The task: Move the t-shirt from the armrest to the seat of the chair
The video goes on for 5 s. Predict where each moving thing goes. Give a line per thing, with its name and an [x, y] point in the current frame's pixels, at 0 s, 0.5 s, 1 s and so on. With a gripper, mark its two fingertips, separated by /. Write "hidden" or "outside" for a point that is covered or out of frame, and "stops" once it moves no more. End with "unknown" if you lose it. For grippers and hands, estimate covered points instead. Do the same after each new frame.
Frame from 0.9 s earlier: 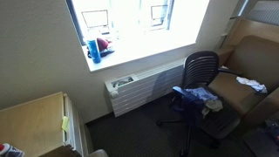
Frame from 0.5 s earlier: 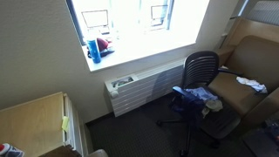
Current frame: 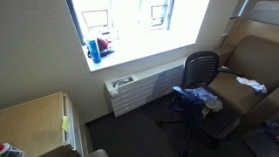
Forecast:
gripper: outside outside outside [270, 104]/[253, 99] [261, 105]/[243, 101] [240, 98]/[225, 90] [226, 99]/[213, 92] [219, 102]/[207, 94] [209, 114]/[196, 108] [206, 113]/[197, 108] [202, 107]/[201, 107]

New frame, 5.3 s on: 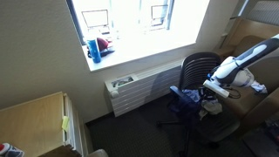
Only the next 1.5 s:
navy blue t-shirt: [186, 108] [189, 99] [193, 89] [197, 79]
gripper: [200, 102]/[200, 102] [196, 72]/[196, 72] [210, 44]/[210, 43] [216, 36]/[216, 36]

